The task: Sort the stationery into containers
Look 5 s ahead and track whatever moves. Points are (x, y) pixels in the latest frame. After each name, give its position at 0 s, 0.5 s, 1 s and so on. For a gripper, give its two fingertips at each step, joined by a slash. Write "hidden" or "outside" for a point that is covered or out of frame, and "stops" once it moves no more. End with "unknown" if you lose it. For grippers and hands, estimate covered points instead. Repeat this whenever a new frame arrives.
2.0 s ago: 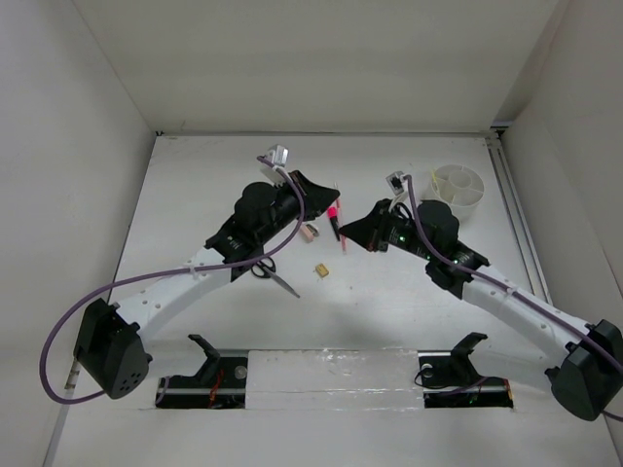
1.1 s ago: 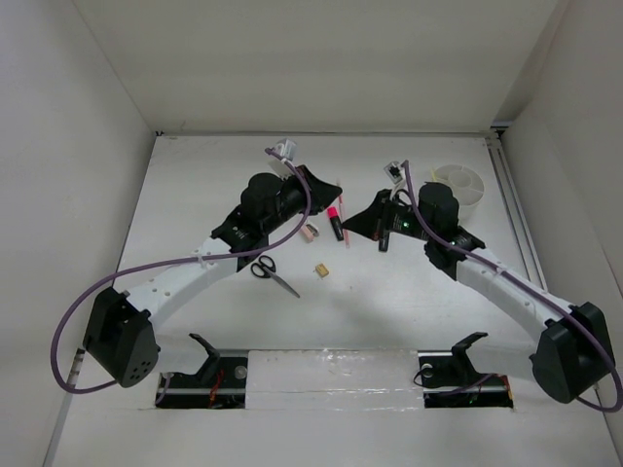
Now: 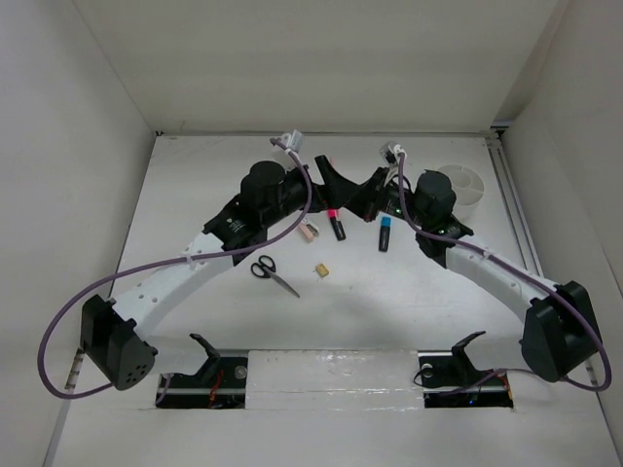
thin orange-pink pen: (334, 191) (382, 177) (431, 164) (449, 162) (442, 175) (439, 182) (435, 185) hidden hidden (435, 185) (435, 185)
robot's left gripper: (330, 188)/(358, 186) (287, 181)/(320, 169) (272, 219)/(307, 213) (282, 227)/(315, 226) (284, 227)/(318, 227) (285, 227)/(319, 228) (281, 226)/(315, 222) (265, 227)/(299, 212) (316, 207)/(350, 196) (325, 221)/(356, 210) (325, 235)/(353, 225)
robot's right gripper: (334, 197)/(334, 197) (368, 171)/(368, 171) (433, 161)/(433, 161) (449, 168)/(449, 168) (442, 184)/(442, 184) (437, 186)/(446, 185) (408, 169)/(442, 162) (392, 185)/(425, 184) (393, 214)/(427, 217) (402, 212)/(435, 216) (397, 215)/(428, 217)

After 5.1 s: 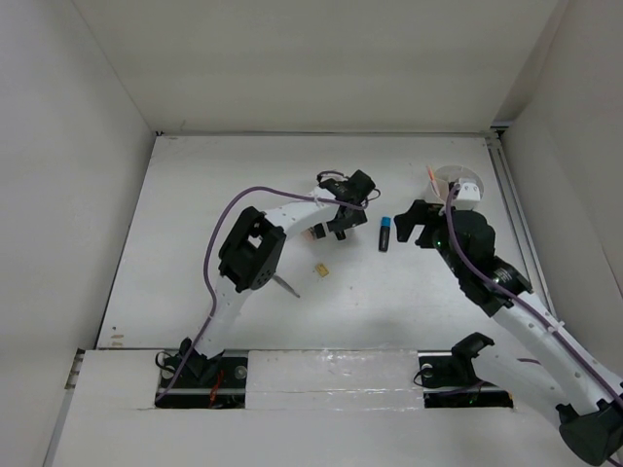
black highlighter with pink cap: (336, 223) (336, 223) (338, 224) (342, 224) (380, 208) (390, 214) (394, 204) (423, 174) (442, 152) (459, 147) (471, 153)
robot's left gripper: (325, 234)/(352, 225) (330, 233)/(344, 229) (338, 230)/(343, 229) (345, 227)/(350, 227) (376, 218)/(382, 221) (386, 223)/(390, 226) (370, 218)/(397, 233) (336, 219)/(372, 226) (306, 227)/(343, 233) (311, 230)/(346, 237) (315, 233)/(350, 240)
robot's right gripper: (397, 216)/(428, 217) (399, 216)/(431, 217) (401, 213)/(432, 214) (407, 205)/(432, 208) (386, 207)/(405, 207) (388, 204)/(393, 205) (388, 199)/(391, 198) (422, 159)/(426, 158) (440, 143)/(444, 141) (458, 137)/(462, 136) (475, 143)/(479, 143)

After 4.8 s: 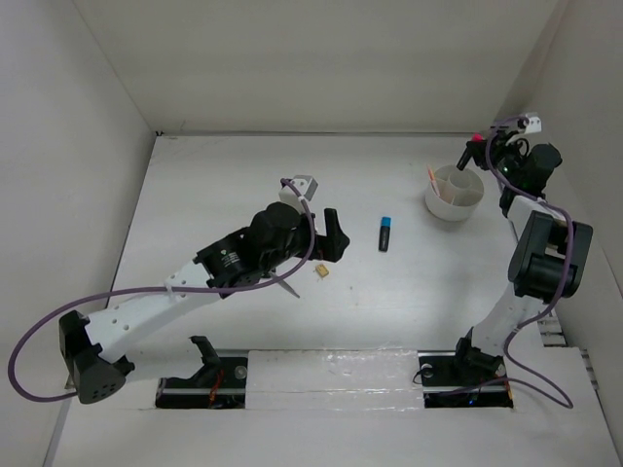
black highlighter with pink cap: (469, 152) (473, 154) (463, 152) (453, 159) (446, 170) (445, 176) hidden hidden hidden (446, 175) hidden
black highlighter with blue cap: (385, 233) (385, 233) (385, 233) (385, 233) (385, 233) (385, 233) (385, 233) (385, 233) (385, 233) hidden (366, 210)
robot's left gripper: (313, 232)/(348, 239) (316, 233)/(351, 241) (317, 235)/(352, 244) (318, 235)/(353, 243) (319, 235)/(354, 243) (319, 236)/(354, 244) (336, 237)/(371, 244) (370, 237)/(402, 243) (375, 239)/(398, 242) (380, 242)/(386, 243) (356, 239)/(362, 241)
robot's right gripper: (469, 142)/(472, 141) (473, 144)/(476, 144) (463, 141)/(466, 140) (450, 150)/(453, 150) (447, 154)/(452, 152) (442, 146)/(461, 141) (398, 128)/(430, 133) (436, 154)/(470, 167) (434, 164)/(466, 175) (443, 162)/(474, 174) (424, 165)/(447, 171)

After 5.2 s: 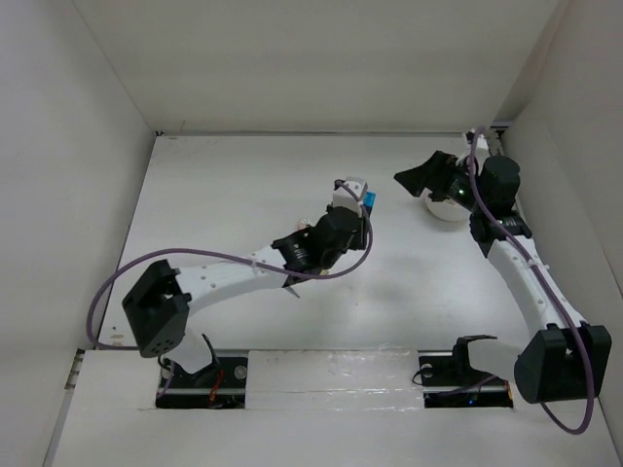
black highlighter with blue cap: (366, 210) (365, 213) (372, 199) (405, 166) (438, 151) (450, 154) (451, 155) (450, 160) (451, 164) (444, 173) (444, 172)
robot's left gripper: (360, 222)/(366, 224) (360, 219)/(366, 221) (360, 219)/(366, 222) (323, 218)/(361, 227) (274, 234)/(314, 238) (269, 237)/(308, 243) (267, 237)/(305, 244) (266, 238)/(305, 245) (265, 237)/(304, 244) (264, 236)/(303, 243) (263, 242)/(303, 239)
robot's right gripper: (396, 175)/(415, 176) (365, 190)/(377, 187) (357, 199)/(359, 199) (407, 149)/(411, 148) (434, 142)/(437, 141) (447, 142)/(450, 141) (447, 144)/(450, 143) (446, 149)/(448, 148) (447, 153)/(451, 151) (442, 153)/(456, 148) (400, 124)/(426, 116)

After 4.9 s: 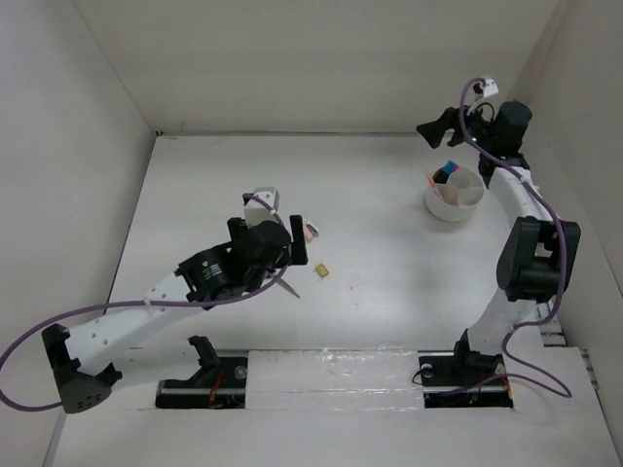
robot's left gripper: (263, 241)/(303, 240) (280, 246)/(318, 240) (304, 270)/(338, 259) (308, 268)/(331, 256) (316, 269)/(324, 265) (319, 267)/(323, 265) (320, 199)/(325, 195) (321, 197)/(326, 194) (324, 198)/(329, 195) stops
robot's right gripper: (417, 127)/(439, 118) (380, 164)/(409, 158) (380, 179)/(414, 170) (370, 197)/(402, 186) (375, 196)/(407, 184) (384, 190)/(416, 183) (363, 212)/(384, 203) (332, 221)/(346, 205) (324, 211)/(336, 199) (324, 204)/(329, 200) (326, 202)/(327, 200)

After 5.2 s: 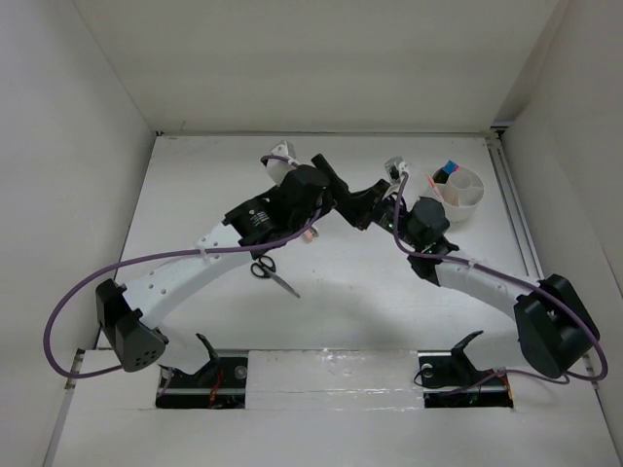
small tan eraser: hidden (410, 158) (478, 144) (478, 160) (473, 171) hidden hidden hidden hidden hidden hidden
robot's left gripper: (313, 204)/(345, 185) (282, 200)/(314, 180) (266, 235)/(302, 226) (271, 242)/(307, 237) (273, 241)/(309, 236) (272, 241)/(308, 236) (271, 241)/(307, 232) (289, 231)/(323, 219) (292, 233)/(320, 218) (294, 235)/(319, 220) (304, 233)/(307, 231)
robot's right gripper: (330, 199)/(332, 197) (408, 162)/(411, 161) (476, 150)/(479, 149) (476, 168)/(479, 168) (473, 173)/(476, 172) (471, 172)/(477, 172) (428, 141)/(459, 135) (385, 174)/(418, 169) (364, 204)/(391, 191) (361, 210)/(385, 196) (361, 212)/(383, 197)

